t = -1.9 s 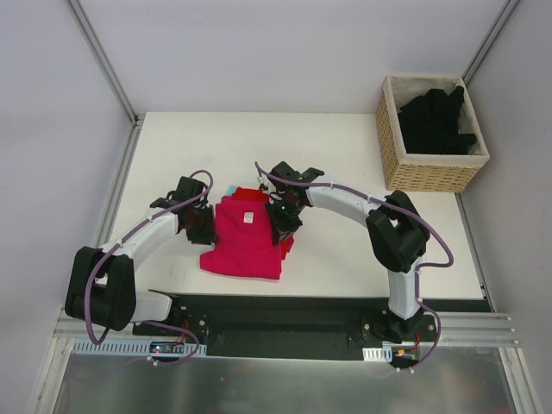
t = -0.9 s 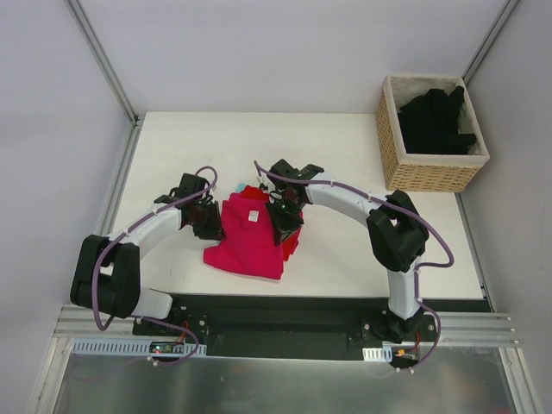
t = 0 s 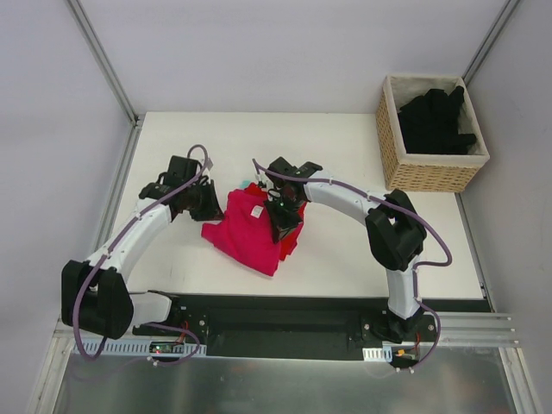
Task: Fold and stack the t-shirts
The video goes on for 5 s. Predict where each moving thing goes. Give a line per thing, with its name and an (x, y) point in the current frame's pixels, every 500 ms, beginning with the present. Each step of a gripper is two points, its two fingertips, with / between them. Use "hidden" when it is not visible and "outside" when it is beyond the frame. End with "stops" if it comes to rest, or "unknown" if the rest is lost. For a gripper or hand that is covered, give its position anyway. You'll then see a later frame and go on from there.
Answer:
pink folded t-shirt: (248, 231) (247, 225) (247, 227) (249, 229) (252, 230) (254, 232) (259, 234) (259, 234) (259, 234) (259, 234) (262, 224)
robot's left gripper: (223, 217)/(224, 217) (223, 206)/(223, 206) (215, 225)/(228, 223) (216, 239)/(223, 237) (206, 229)/(220, 227) (221, 232)/(232, 230) (229, 234)/(237, 231) (228, 234)/(236, 232) (231, 235)/(233, 234) (232, 238)/(233, 237) (232, 224)/(233, 224)
robot's right gripper: (276, 242)/(277, 241) (274, 234)/(274, 234) (274, 232)/(274, 232) (275, 233)/(276, 233) (279, 233)/(279, 233) (283, 235)/(283, 235) (285, 236)/(285, 236) (285, 236)/(285, 236) (285, 236)/(285, 236) (285, 236)/(285, 236) (289, 228)/(289, 228)

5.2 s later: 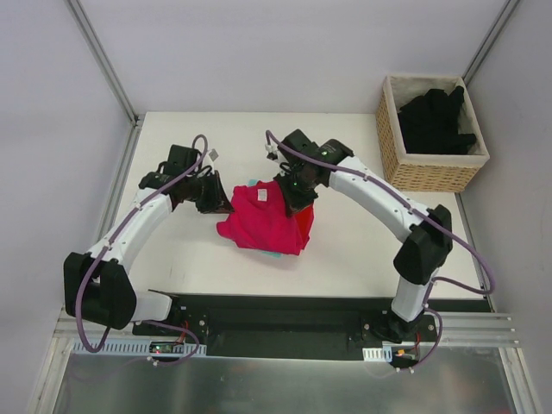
pink folded t-shirt: (263, 219) (264, 209) (259, 201) (264, 207) (270, 215) (266, 222) (265, 225) (269, 221) (269, 217) stops
robot's left gripper: (233, 210)/(233, 210) (231, 193)/(232, 193) (229, 183)/(230, 183) (233, 188)/(234, 188) (235, 195)/(236, 195) (233, 196)/(234, 196) (227, 211)/(228, 210) (236, 200)/(237, 200) (238, 191)/(239, 191) (246, 181)/(246, 181) (243, 181)/(248, 180)
robot's right gripper: (290, 215)/(290, 214) (295, 208)/(295, 208) (294, 206)/(294, 206) (301, 212)/(301, 212) (304, 222)/(304, 222) (300, 227)/(300, 227) (298, 235)/(298, 235) (302, 227)/(302, 227) (302, 222)/(302, 222) (301, 223)/(301, 223) (305, 227)/(305, 227)

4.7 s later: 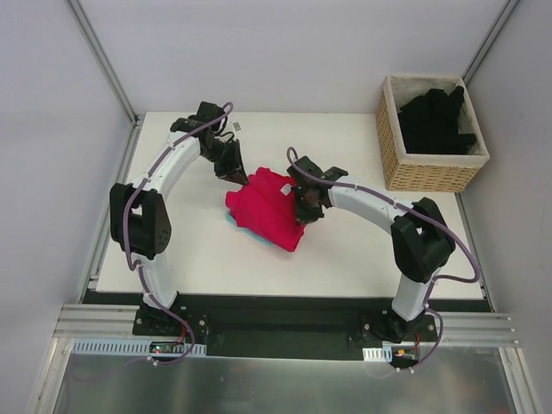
pink folded t-shirt: (267, 209) (272, 216) (272, 216) (275, 209) (270, 197) (269, 197) (269, 197) (269, 197) (269, 196) (271, 194) (317, 219)
red folded t-shirt: (273, 212) (273, 212) (273, 212) (277, 206) (273, 194) (273, 193) (273, 193) (273, 193) (273, 193) hidden hidden
teal folded t-shirt: (268, 210) (268, 210) hidden hidden (269, 191) (269, 191) (269, 191) (269, 191) hidden hidden hidden
robot's left gripper: (247, 182)/(248, 182) (244, 171)/(246, 170) (264, 217)/(264, 217) (274, 214)/(275, 214) (260, 195)/(261, 195) (263, 192)/(264, 192) (254, 153)/(254, 153) (241, 177)/(242, 177) (239, 181)/(240, 181) stops
robot's right gripper: (301, 224)/(301, 224) (305, 227)/(305, 227) (305, 225)/(305, 225) (311, 211)/(319, 211) (317, 217)/(335, 217) (317, 218)/(334, 217) (306, 179)/(312, 178) (276, 187)/(276, 187) (264, 184)/(264, 184) (265, 184)/(265, 184) (316, 211)/(316, 211)

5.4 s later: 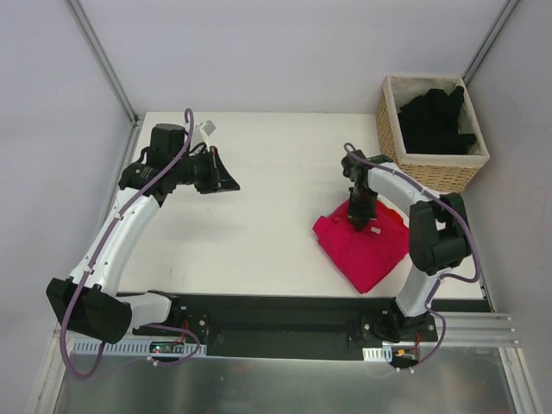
pink folded t-shirt: (363, 244) (399, 245) (412, 246) (423, 245) (426, 245) (426, 245) (426, 245) (426, 245) (426, 245) (427, 245) (430, 246)
red folded t-shirt: (368, 241) hidden hidden (433, 246) (433, 246) hidden hidden (433, 246) stops
wicker basket: (430, 135) (432, 135) (433, 135) (434, 135) (432, 135) (433, 142) stops
black garment: (435, 123) (437, 123) (438, 123) (438, 123) (437, 123) (437, 128) (437, 134) (438, 138) stops
robot's left gripper: (239, 186)/(239, 186) (237, 188)/(238, 188) (237, 190)/(237, 190) (236, 190)/(236, 190) (236, 189)/(236, 189) (235, 190)/(236, 189) (232, 189)/(233, 189) (233, 188)/(234, 188) (233, 190)/(233, 189) (228, 193)/(229, 193) (221, 190)/(221, 190)
robot's right gripper: (360, 230)/(360, 230) (407, 230)/(407, 230) (418, 231)/(418, 231) (435, 232)/(435, 232) (446, 222)/(446, 222) (461, 185)/(461, 185) (417, 217)/(417, 217) (368, 259)/(368, 259) (374, 254)/(374, 254) (385, 249)/(385, 249) (394, 245)/(394, 245)

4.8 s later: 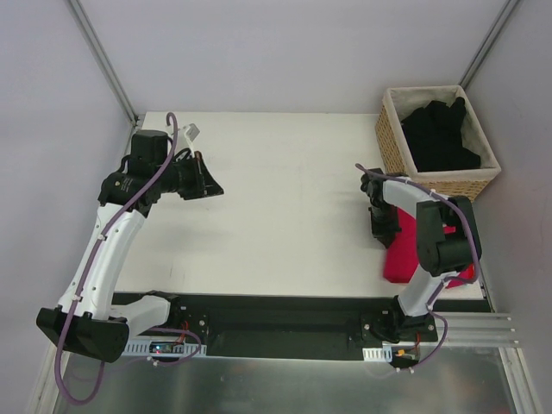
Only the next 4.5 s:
pink folded t-shirt: (429, 246) (434, 247) stops
red folded t-shirt: (435, 246) (441, 247) (447, 247) (443, 248) hidden hidden hidden (443, 248) stops
robot's left gripper: (222, 190)/(223, 190) (217, 187)/(218, 187) (212, 179)/(213, 179) (212, 180)/(213, 180) (209, 184)/(214, 183) (175, 170)/(200, 170) (158, 170)/(187, 170) (165, 178)/(193, 178) (168, 165)/(196, 165) unknown
robot's right gripper: (389, 246)/(389, 246) (398, 246)/(398, 246) (404, 252)/(404, 252) (390, 232)/(390, 232) (370, 184)/(389, 183) (363, 166)/(396, 163) (366, 151)/(401, 147) (357, 159)/(390, 154) (357, 155)/(390, 150) unknown

